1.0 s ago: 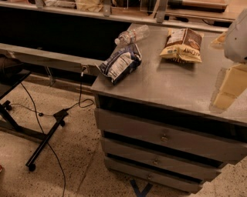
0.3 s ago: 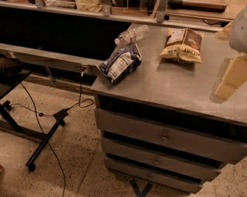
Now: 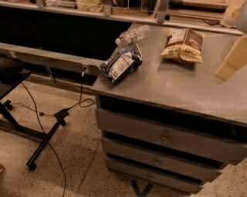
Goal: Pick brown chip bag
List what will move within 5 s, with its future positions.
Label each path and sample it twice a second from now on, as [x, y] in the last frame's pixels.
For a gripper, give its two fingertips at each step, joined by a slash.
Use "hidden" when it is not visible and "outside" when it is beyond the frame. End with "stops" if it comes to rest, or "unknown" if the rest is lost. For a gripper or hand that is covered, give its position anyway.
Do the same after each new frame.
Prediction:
brown chip bag: [183, 46] [183, 46] [183, 46] [183, 46] [183, 46] [183, 46] [183, 46] [182, 46] [181, 46] [184, 43] [185, 41]
robot gripper: [218, 82]/[219, 24] [213, 60]/[222, 11] [205, 62]/[218, 19] [197, 62]/[211, 28] [190, 61]/[203, 33] [184, 63]/[196, 36] [179, 65]/[192, 40] [177, 66]/[189, 43] [178, 63]/[188, 45] [186, 54]/[188, 48] [190, 49]/[191, 44]

